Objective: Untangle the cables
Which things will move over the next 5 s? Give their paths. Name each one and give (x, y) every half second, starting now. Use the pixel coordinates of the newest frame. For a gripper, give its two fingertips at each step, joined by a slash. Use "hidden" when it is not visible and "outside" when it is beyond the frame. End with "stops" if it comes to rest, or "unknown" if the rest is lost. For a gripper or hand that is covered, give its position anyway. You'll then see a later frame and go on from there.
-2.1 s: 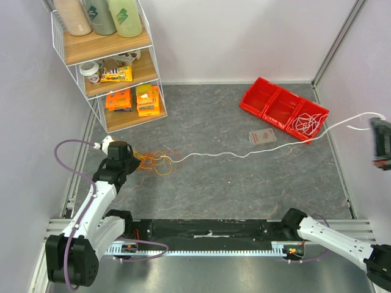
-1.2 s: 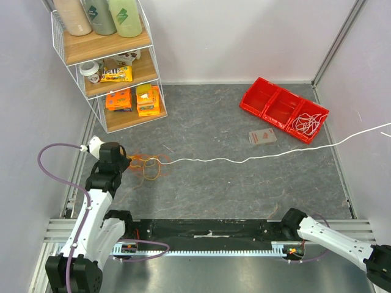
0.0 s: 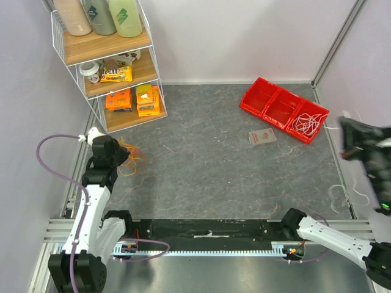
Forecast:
white cable: (349, 177) (290, 169) (230, 161) (234, 170) (214, 177) (208, 179) (208, 179) (208, 179) (209, 180) (254, 108) (302, 121)
yellow cable: (127, 159) (139, 160) (150, 160) stops
orange cable: (130, 157) (141, 159) (152, 160) stops
yellow and orange cable bundle: (128, 158) (140, 159) (151, 160) stops
robot's left gripper: (125, 149)/(125, 149) (148, 150)/(148, 150) (144, 149)/(154, 144) (167, 126)/(176, 123) (162, 106)/(173, 104) (160, 113)/(171, 111) (161, 114)/(172, 113) (162, 115)/(173, 113) (163, 115)/(173, 113) (163, 115)/(172, 112) (162, 113)/(170, 111)
robot's right gripper: (339, 114)/(339, 114) (252, 84)/(252, 84) (265, 114)/(265, 114) (246, 122)/(246, 122) (201, 157)/(201, 157) (206, 161)/(206, 161) (204, 168)/(211, 165) (201, 166)/(210, 164) (209, 166)/(209, 166) (262, 105)/(262, 105) (314, 85)/(314, 85)

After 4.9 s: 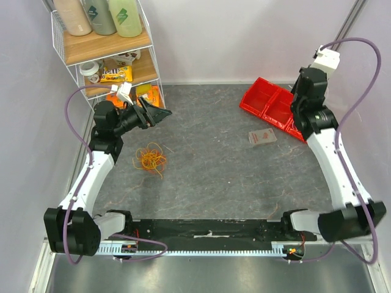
yellow cable: (151, 159) (151, 159) (151, 159) (151, 159) (151, 159) (151, 159) (151, 159) (151, 159) (151, 159) (161, 166) (186, 169)
orange cable: (152, 160) (152, 160) (152, 160) (152, 160) (152, 160) (152, 160) (152, 160) (152, 160) (152, 160) (162, 165) (188, 168)
yellow and orange cable bundle: (151, 159) (151, 159) (151, 159) (151, 159) (151, 159) (151, 159) (151, 159) (151, 159) (151, 159) (162, 166) (188, 169)
robot's left gripper: (162, 113)/(170, 112) (160, 112)/(167, 110) (159, 111)/(165, 109) (159, 111)/(165, 109) (159, 112)/(165, 109) (160, 113)/(165, 110) (157, 113)/(163, 109) (159, 118)/(165, 112) (146, 135)/(156, 125) (164, 163)/(168, 161) (187, 165)/(194, 164)
robot's right gripper: (308, 80)/(308, 80) (324, 89)/(324, 89) (327, 88)/(327, 88) (321, 98)/(321, 98) (309, 117)/(309, 117) (307, 123)/(307, 123) (307, 107)/(316, 112) (253, 131)/(264, 133) (199, 185)/(210, 180) (207, 176)/(218, 171) (211, 177)/(222, 174)

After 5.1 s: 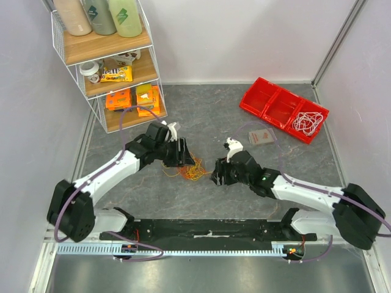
yellow cable: (189, 169) (190, 169) (191, 170) (192, 170) (196, 148) (266, 124) (258, 133) (267, 133) (278, 105) (280, 111) (279, 113)
orange cable: (191, 168) (192, 168) (189, 167) (188, 168) (189, 166) (185, 167) (181, 168) stops
yellow and orange cable bundle: (191, 170) (192, 170) (191, 171) (190, 171) (190, 172) (186, 173) (183, 172) stops
robot's left gripper: (184, 165)/(194, 163) (184, 166)/(194, 165) (184, 176)/(189, 175) (185, 179)/(186, 179) (185, 180)/(186, 180) (182, 180)/(183, 180) (173, 165)/(184, 162) (169, 127)/(183, 128) (168, 136)/(182, 139) stops
robot's right gripper: (210, 177)/(221, 174) (201, 160)/(209, 159) (198, 164)/(204, 164) (194, 164)/(199, 164) (202, 143)/(202, 143) (292, 103)/(292, 103) (267, 134)/(267, 134) (268, 100)/(268, 100) (298, 69)/(298, 69) (294, 74)/(294, 74) (283, 98)/(283, 98)

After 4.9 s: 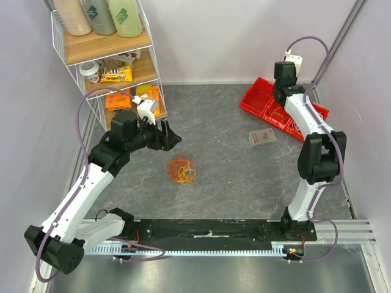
robot's left gripper: (167, 135)/(181, 138) (168, 136)/(181, 139) (168, 137)/(181, 139) (167, 138)/(180, 139) (167, 139)/(180, 140) (170, 143)/(181, 143) (172, 147)/(182, 147) (176, 145)/(186, 145) stops
robot's right gripper: (286, 90)/(286, 90) (287, 104)/(287, 104) (279, 96)/(288, 98) (281, 114)/(292, 118) (268, 114)/(277, 118) (183, 175)/(191, 172) (233, 127)/(243, 129) (282, 94)/(289, 99) (300, 98)/(307, 103) (297, 102)/(304, 106) (294, 113)/(298, 116)

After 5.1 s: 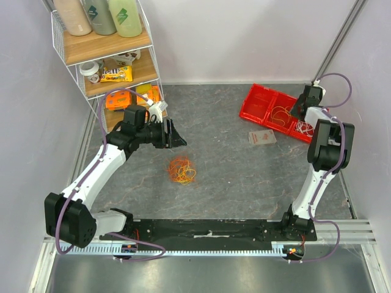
orange cable: (180, 168) (180, 168) (180, 168) (180, 168) (180, 168) (180, 168) (180, 168) (180, 168) (181, 168) (192, 166) (221, 158)
robot's left gripper: (177, 143)/(186, 143) (177, 143)/(186, 144) (177, 144)/(186, 144) (177, 143)/(186, 144) (177, 143)/(186, 143) (177, 143)/(186, 143) (176, 143)/(185, 143) (172, 148)/(183, 147) (174, 175)/(182, 172) (177, 179)/(181, 176) (177, 178)/(177, 178)
robot's right gripper: (294, 113)/(299, 116) (291, 97)/(304, 103) (298, 98)/(308, 104) (300, 106)/(305, 109) (300, 105)/(300, 105) (287, 110)/(288, 110) (250, 109)/(263, 112) (197, 172)/(203, 171) (193, 167)/(197, 166) (193, 168)/(193, 168) (238, 127)/(238, 127)

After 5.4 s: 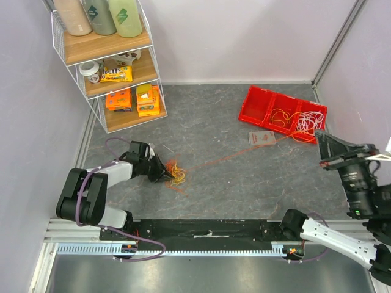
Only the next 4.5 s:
orange cable: (246, 151) (259, 143) (269, 136) (360, 133) (325, 150) (273, 156) (275, 133) (241, 164) (236, 173) (241, 172)
yellow and orange cable bundle: (176, 175) (163, 164) (141, 151) (135, 163) (133, 168) stops
robot's left gripper: (173, 178)/(173, 178) (158, 169)/(158, 169) (132, 152)/(132, 152) (123, 158)/(123, 158) (142, 150)/(148, 146) (153, 137)/(160, 134) (175, 107)/(182, 106) (169, 111)/(176, 109) (180, 112)/(185, 113) (202, 130)/(206, 135)
robot's right gripper: (315, 128)/(315, 128) (350, 126)/(350, 126) (378, 125)/(378, 125) outside (261, 99)/(261, 99) (271, 88)/(271, 88) (252, 34)/(252, 34) (214, 102)/(214, 102) (213, 131)/(213, 131) (214, 112)/(214, 112)

